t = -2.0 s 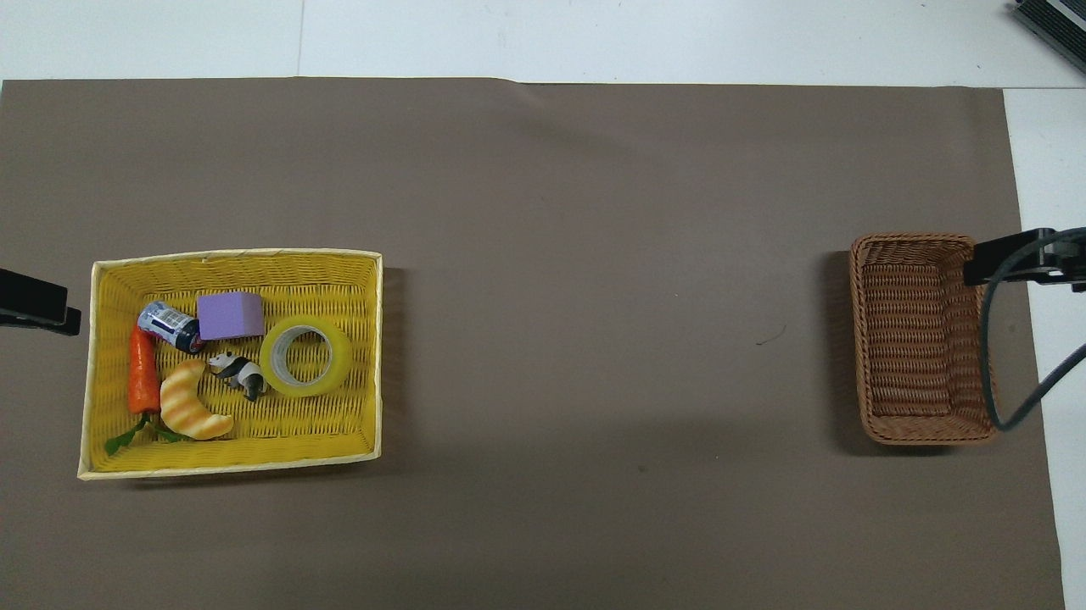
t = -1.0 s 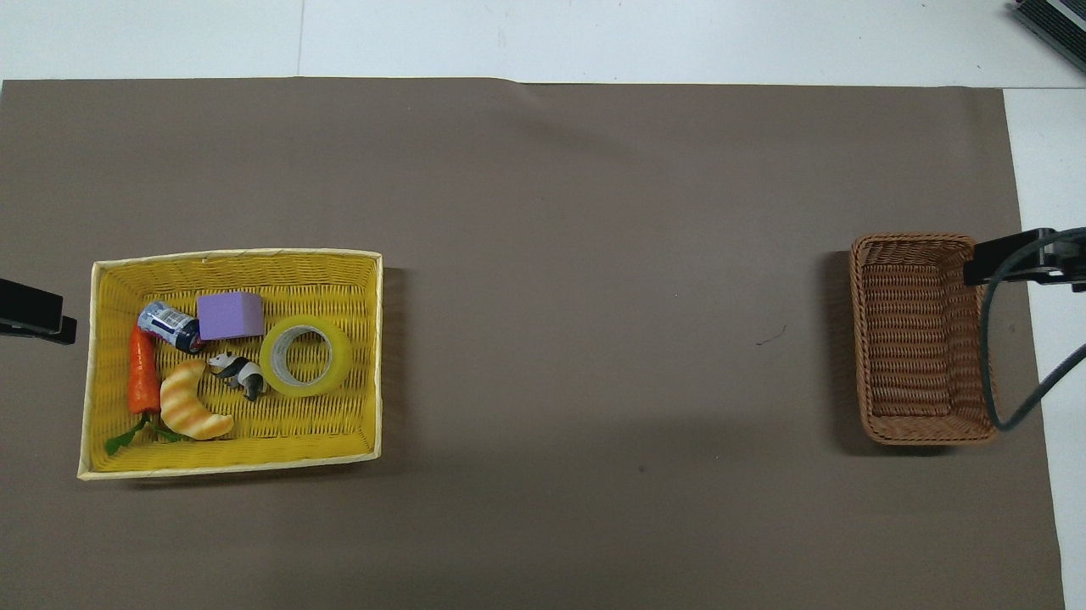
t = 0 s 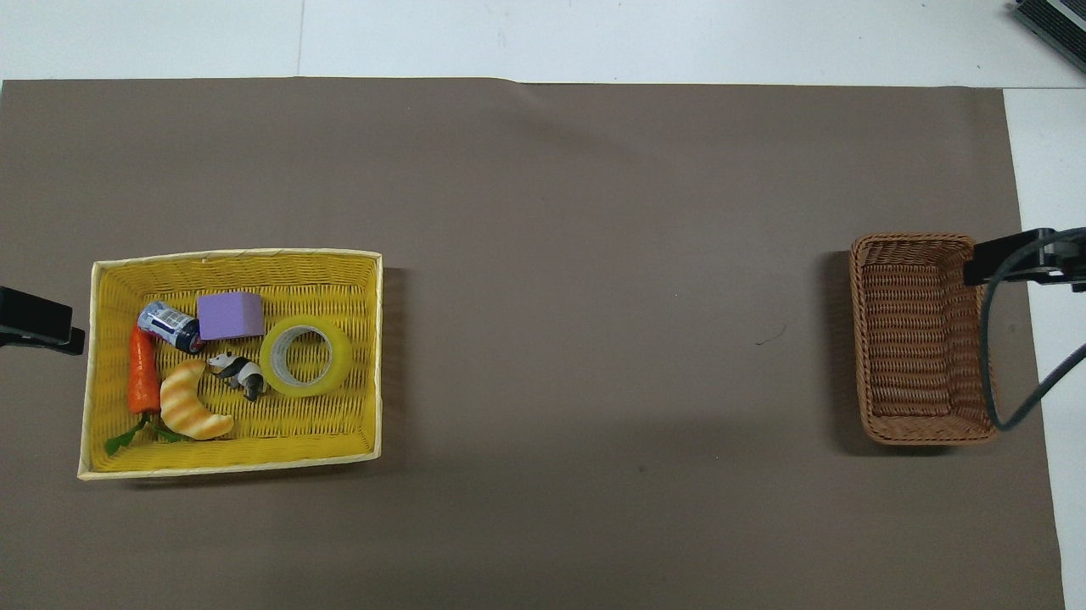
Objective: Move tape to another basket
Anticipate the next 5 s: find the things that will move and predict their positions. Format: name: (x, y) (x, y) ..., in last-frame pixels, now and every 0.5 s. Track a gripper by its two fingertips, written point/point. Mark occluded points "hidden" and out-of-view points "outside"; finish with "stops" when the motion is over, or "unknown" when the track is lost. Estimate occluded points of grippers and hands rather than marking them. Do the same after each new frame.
robot's left gripper: (71, 341)/outside (109, 342)/(10, 352) (164, 339)/(75, 363) (171, 321)/(90, 357) (218, 327)/(148, 360) (271, 346)/(207, 375) (299, 351)/(242, 381) (301, 364)/(262, 386) (296, 372)/(262, 389) (285, 380)/(269, 388) (283, 375)/(266, 383)

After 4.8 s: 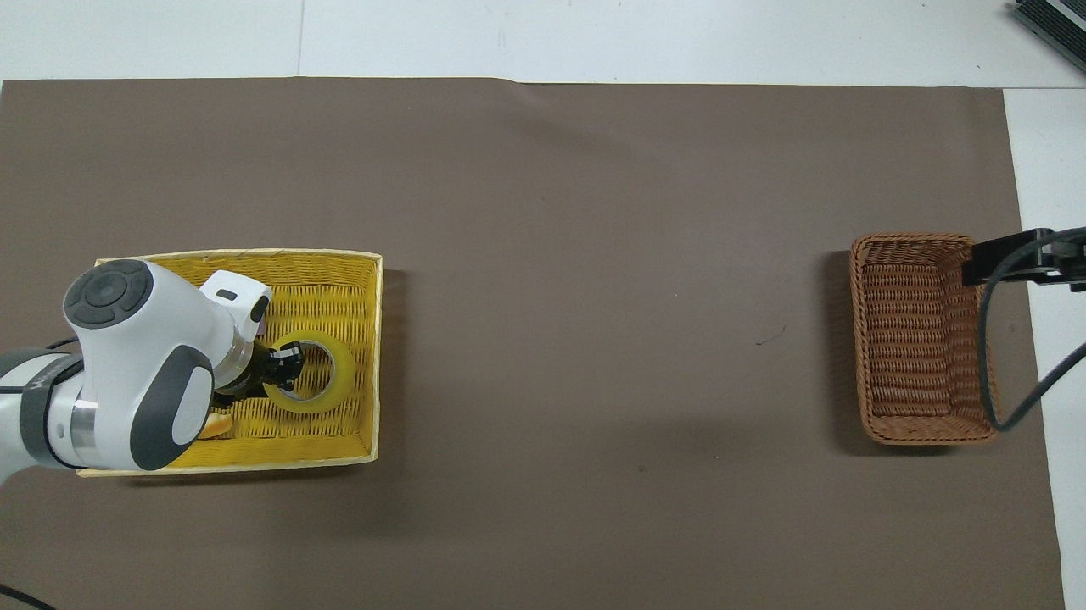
yellow tape roll: (309, 371) (294, 338) (277, 321) (318, 319) (412, 322) (479, 316) (528, 309) (561, 306) (593, 311) stops
robot's left gripper: (285, 383)/(268, 390) (268, 353)/(250, 361) (251, 328)/(232, 332) (287, 329)/(269, 334) (386, 331)/(369, 337) (476, 324)/(459, 330) (520, 316)/(502, 323) (552, 320)/(535, 328) (566, 322)/(548, 330) (567, 319)/(550, 328) (582, 299)/(534, 328)
robot's right gripper: (1068, 280)/(968, 275) (1058, 271)/(960, 265) (914, 248)/(841, 226) (769, 245)/(704, 215) (667, 254)/(611, 217) (597, 272)/(545, 242) (613, 293)/(564, 278) (614, 301)/(566, 291) (611, 298)/(575, 289) (596, 295)/(581, 292) (598, 294)/(591, 292)

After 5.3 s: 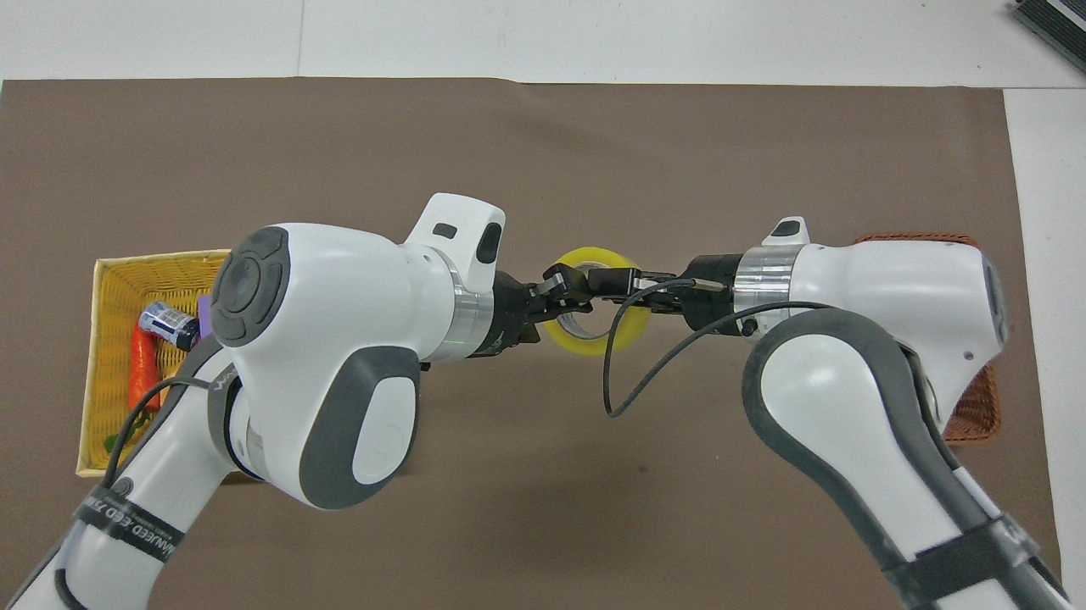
yellow tape roll: (596, 302) (682, 284) (815, 260) (921, 299) (920, 315) (917, 308) (919, 304) (920, 302) stops
robot's left gripper: (566, 289)/(506, 329) (421, 253)/(370, 308) (296, 248)/(231, 293) (162, 276)/(76, 291) (112, 305)/(12, 303) stops
robot's right gripper: (593, 294)/(592, 294) (626, 281)/(626, 281) (818, 262)/(818, 262) (919, 300)/(919, 300) (907, 314)/(907, 314) (916, 317)/(905, 302) (959, 291)/(934, 268) (1012, 256)/(961, 235) (1023, 261)/(942, 245) (1059, 277)/(970, 260) outside/(1002, 276)

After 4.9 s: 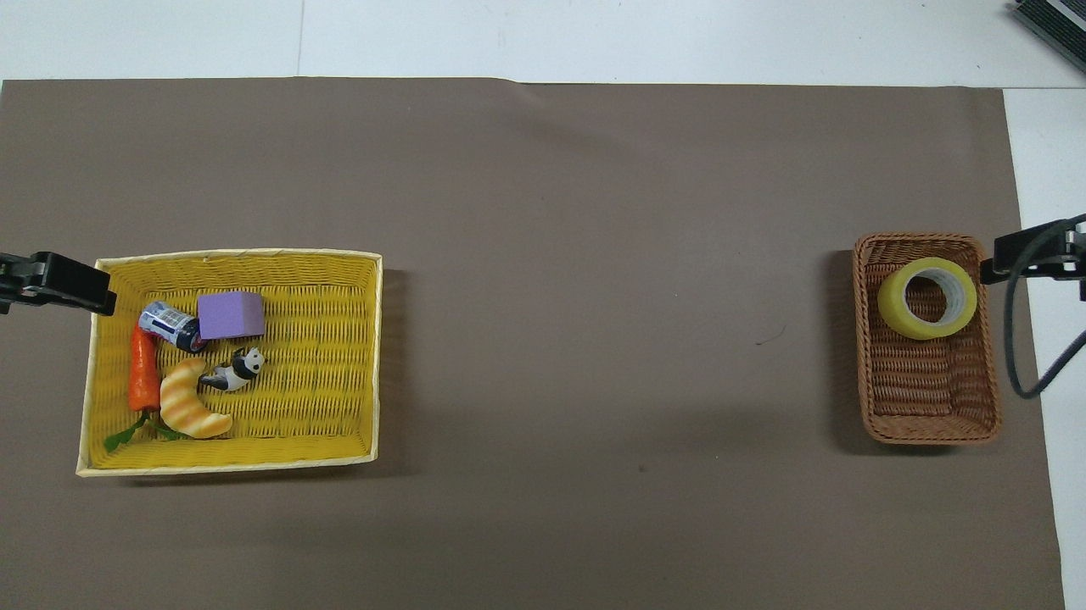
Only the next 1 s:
robot's right gripper: (1082, 291)/(989, 275) outside/(1024, 295) outside/(1041, 296)

